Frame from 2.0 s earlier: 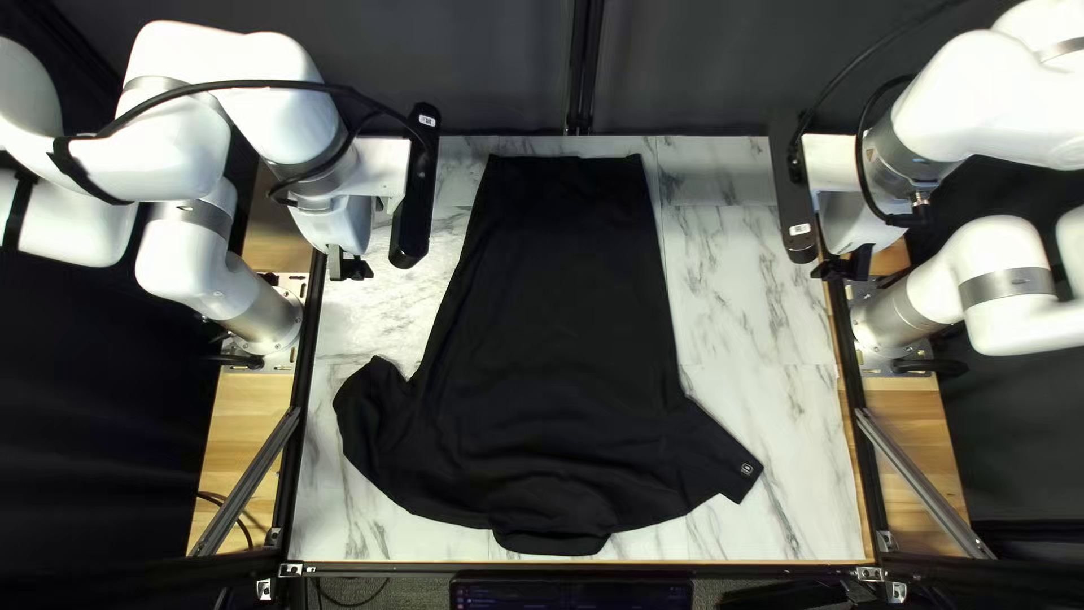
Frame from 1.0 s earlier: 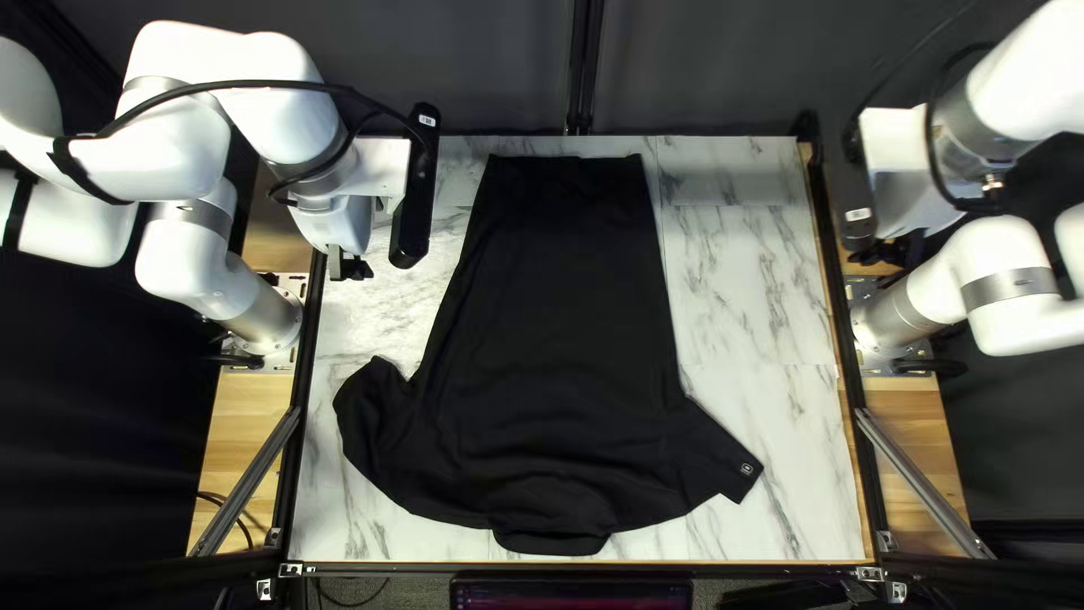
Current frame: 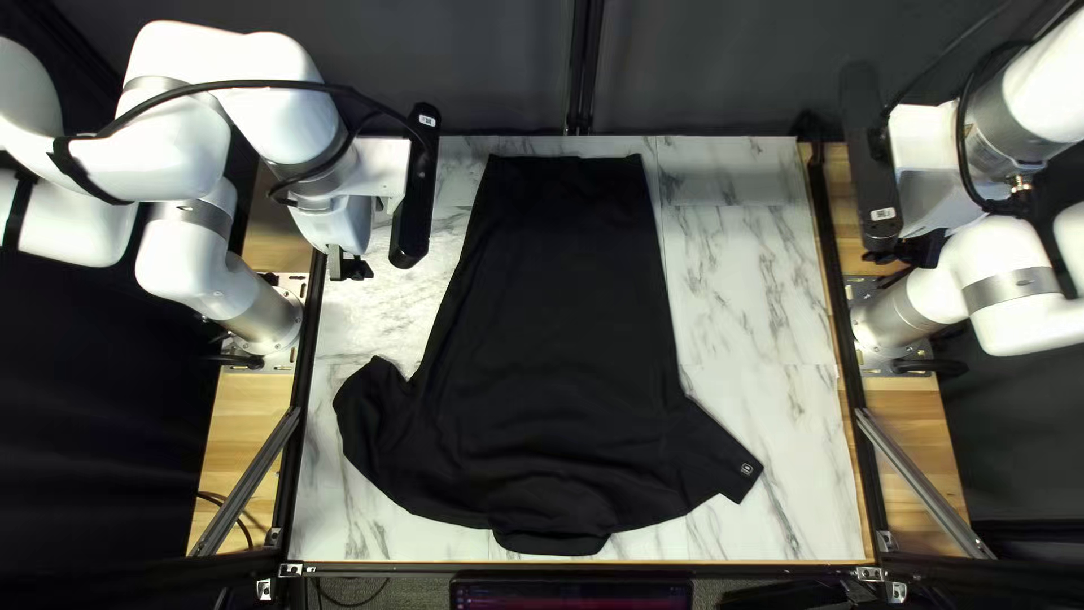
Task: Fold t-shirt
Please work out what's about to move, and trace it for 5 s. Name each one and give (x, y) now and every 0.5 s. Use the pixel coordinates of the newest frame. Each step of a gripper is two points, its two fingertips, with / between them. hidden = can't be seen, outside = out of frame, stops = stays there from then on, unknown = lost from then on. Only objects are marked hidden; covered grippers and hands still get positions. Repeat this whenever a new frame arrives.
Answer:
left gripper: (362, 271)/(362, 278) (362, 271)/(362, 278) (362, 271)/(362, 278) (427, 264)/(427, 271) (480, 249)/(480, 255) (496, 248)/(497, 255) (499, 249)/(500, 255) (495, 248)/(497, 254) (457, 310)/(458, 316) (417, 381)/(417, 387) (420, 403)/(421, 410)

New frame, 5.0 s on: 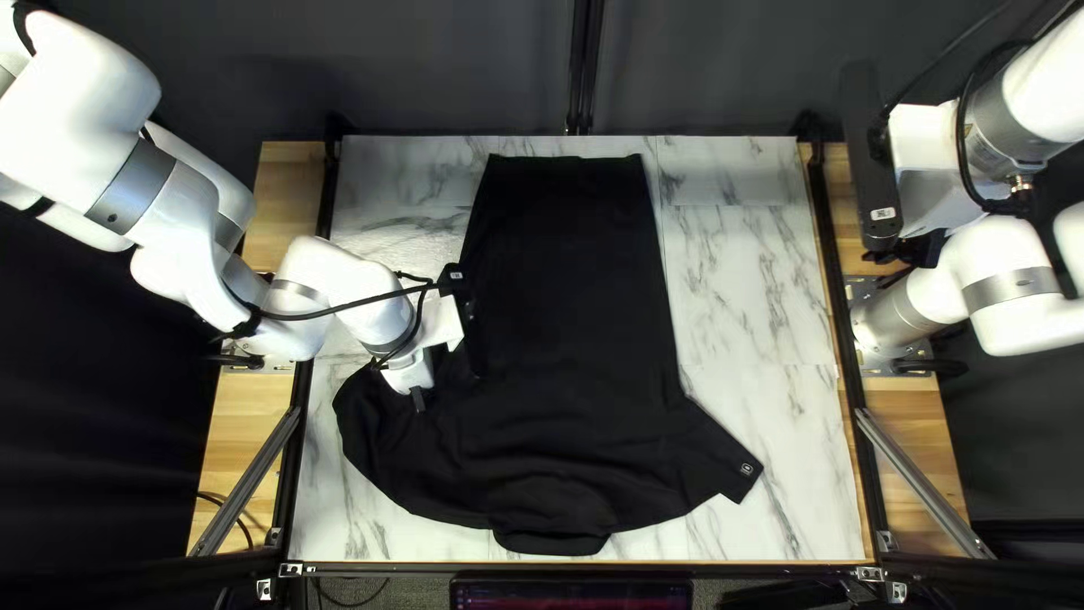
black t-shirt: (549, 373) (549, 373) (549, 373) (549, 373) (549, 373) (552, 374) (565, 372) (575, 371) stops
left gripper: (420, 405)/(422, 412) (424, 404)/(426, 411) (428, 403)/(431, 410) (432, 402)/(435, 408) (433, 399)/(437, 405) (451, 392)/(453, 397) (493, 382)/(495, 387) (529, 376)/(532, 387) (550, 365)/(558, 397) (528, 379)/(531, 419) (484, 405)/(481, 447)

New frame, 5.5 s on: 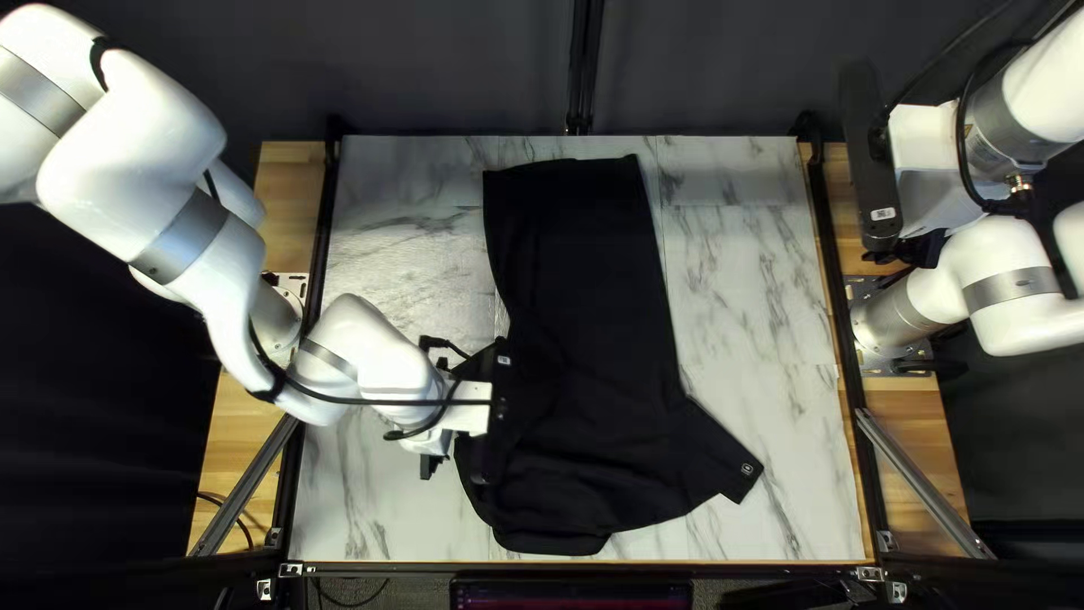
left gripper: (442, 430)/(432, 474) (450, 403)/(427, 442) (454, 373)/(418, 403) (450, 376)/(419, 409) (446, 378)/(420, 416) (449, 375)/(431, 415) (449, 362)/(434, 402) (446, 362)/(437, 394) (442, 371)/(440, 378) (435, 359)/(431, 366) (432, 353)/(427, 360)

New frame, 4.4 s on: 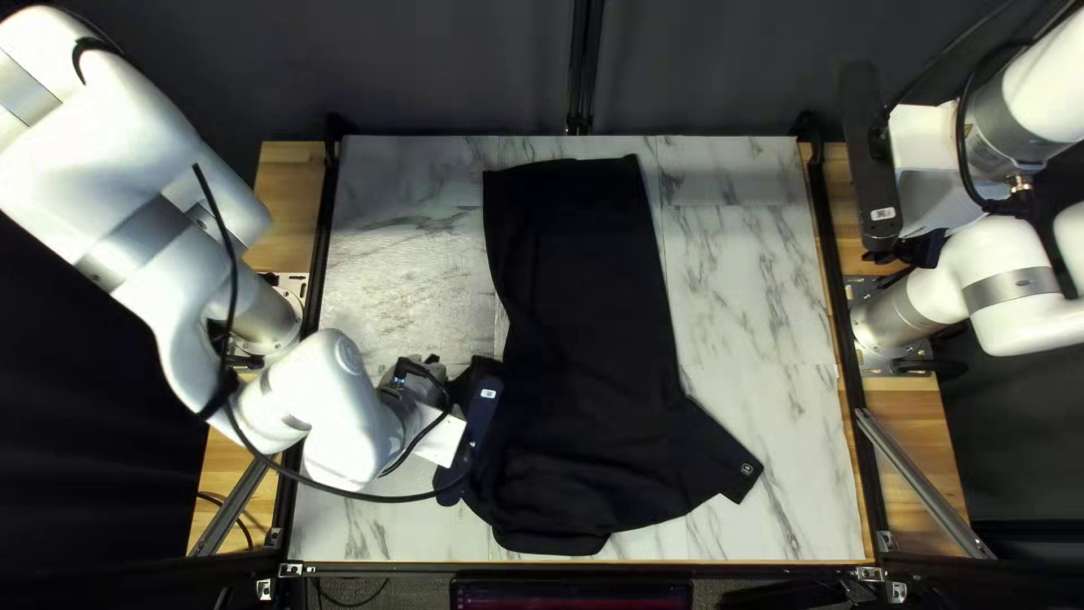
left gripper: (435, 361)/(432, 368) (433, 355)/(428, 362) (413, 369)/(408, 375) (425, 390)/(420, 396) (505, 389)/(500, 395) (551, 387)/(546, 392) (575, 384)/(570, 389) (564, 383)/(559, 388) (527, 366)/(522, 371) (558, 436)/(553, 441) (537, 410)/(532, 415)

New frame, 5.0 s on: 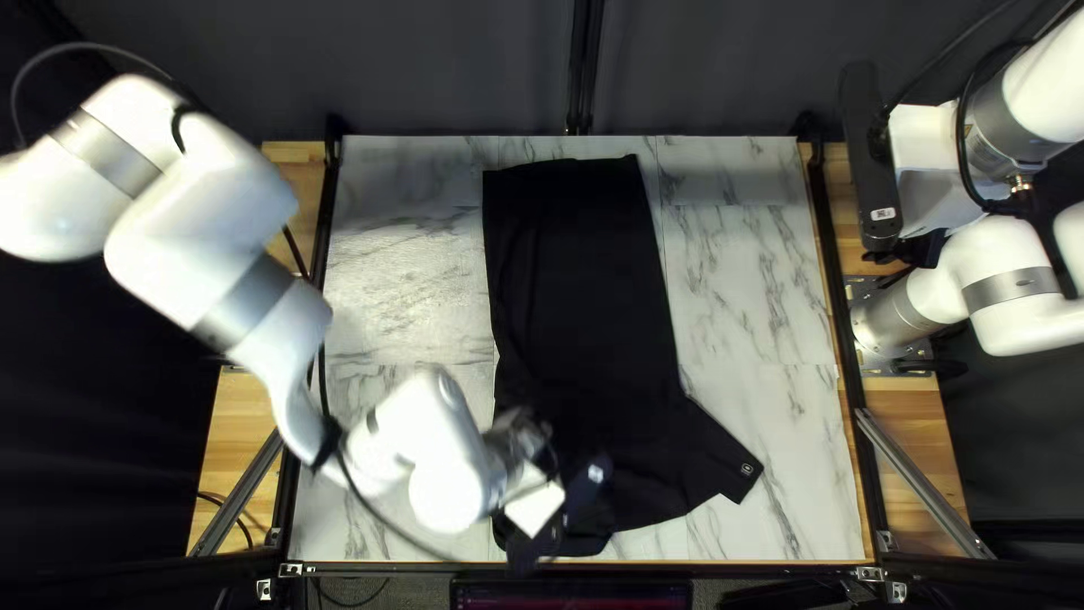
left gripper: (537, 410)/(532, 415) (557, 416)/(552, 421) (556, 466)/(550, 471) (559, 365)/(553, 370) (591, 339)/(586, 344) (582, 345)/(575, 350) (558, 372)/(547, 385) (552, 367)/(531, 405) (537, 375)/(528, 418) (511, 375)/(509, 419) (505, 379)/(505, 423)

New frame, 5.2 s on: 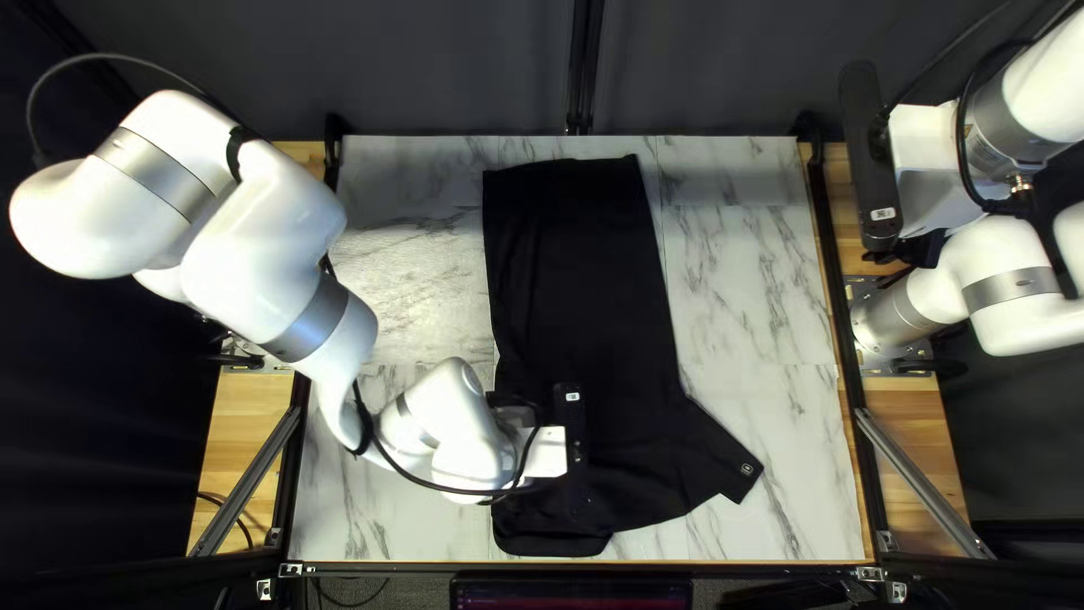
left gripper: (513, 386)/(513, 430) (566, 372)/(563, 416) (563, 368)/(558, 412) (548, 384)/(542, 428) (557, 408)/(549, 452) (519, 387)/(513, 431) (508, 390)/(500, 434) (531, 373)/(520, 417) (529, 376)/(519, 420) (511, 387)/(502, 426) (510, 398)/(505, 425)

